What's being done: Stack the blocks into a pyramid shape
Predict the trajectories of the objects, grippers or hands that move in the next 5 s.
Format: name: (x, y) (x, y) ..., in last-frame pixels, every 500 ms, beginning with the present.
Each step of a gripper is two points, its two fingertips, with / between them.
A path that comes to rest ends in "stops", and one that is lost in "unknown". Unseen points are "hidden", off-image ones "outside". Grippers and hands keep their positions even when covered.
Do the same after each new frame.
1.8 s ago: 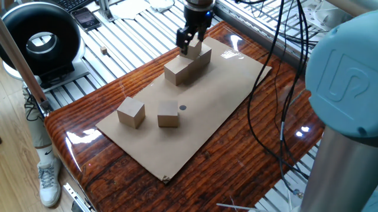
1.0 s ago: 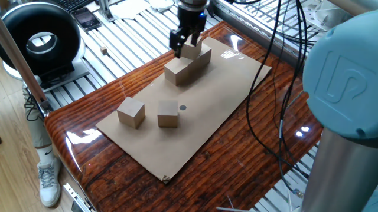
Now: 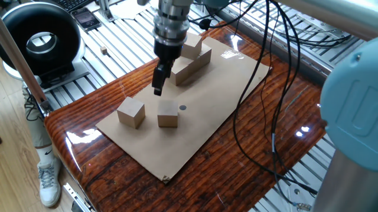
wooden cube: (168, 114) (168, 114) (168, 114) (168, 114) (168, 114) (167, 112) (172, 95) (172, 95) (174, 88) stops
gripper: (158, 94)/(166, 77) (157, 94)/(164, 76) (160, 103)/(165, 84) (164, 114)/(168, 93) (166, 119)/(168, 100) (165, 115)/(166, 109) (170, 95)/(170, 94) (175, 75)/(175, 75) (176, 65)/(176, 65) (177, 59)/(177, 58) (178, 56)/(178, 56)

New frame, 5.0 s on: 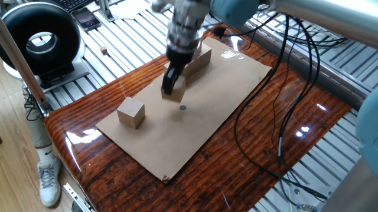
wooden cube: (174, 88) (174, 88) (177, 73) (181, 58) (181, 58) (186, 59) (185, 59) (184, 57) stops
gripper: (177, 57)/(177, 57) (178, 55)/(179, 55) (173, 58)/(183, 51) (172, 59)/(186, 50) (174, 59)/(189, 48) (180, 60)/(192, 52) (185, 63)/(197, 54) (185, 61)/(195, 53) (182, 59)/(192, 52) (177, 60)/(192, 49) (179, 61)/(194, 49)

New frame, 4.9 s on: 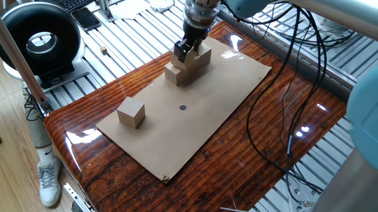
gripper: (182, 59)/(192, 52) (177, 60)/(192, 49) (179, 61)/(194, 49) (190, 56)/(191, 55) (199, 48)/(199, 47) (202, 33)/(202, 33) (199, 26)/(199, 26) (195, 26)/(195, 26) (194, 27)/(194, 27) (192, 32)/(193, 31) (194, 37)/(194, 37)

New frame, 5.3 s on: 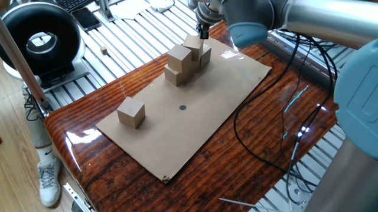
gripper: (200, 29)/(200, 29) (210, 38)/(210, 37) (219, 49)/(219, 49) (219, 58)/(219, 58) (212, 63)/(212, 63) (208, 62)/(209, 61) (205, 59)/(206, 59) (205, 56)/(205, 55) (198, 53)/(198, 53) (199, 54)/(199, 54) (206, 53)/(206, 53)

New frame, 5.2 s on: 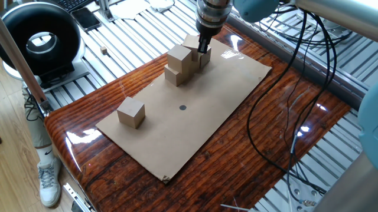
gripper: (202, 52)/(202, 52) (199, 50)/(199, 50) (197, 49)/(197, 49) (202, 55)/(202, 55) (202, 71)/(202, 71) (178, 72)/(179, 71) (171, 63)/(171, 63) (173, 59)/(173, 59) (176, 56)/(176, 56) (170, 64)/(170, 64) (160, 70)/(160, 69)

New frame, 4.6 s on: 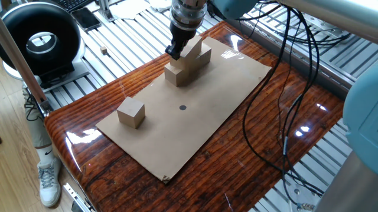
wooden cube: (131, 112) (131, 112) (131, 112) (131, 112) (131, 112) (131, 112) (132, 112) (136, 109) (145, 100) (156, 87) (173, 66)
gripper: (169, 65)/(169, 65) (159, 70)/(159, 70) (143, 77)/(161, 70) (132, 92)/(152, 84) (126, 106)/(147, 95) (124, 111)/(144, 98) (119, 115)/(137, 102) (130, 111)/(133, 109) (143, 97)/(144, 97) (160, 74)/(160, 74) (168, 66)/(168, 65)

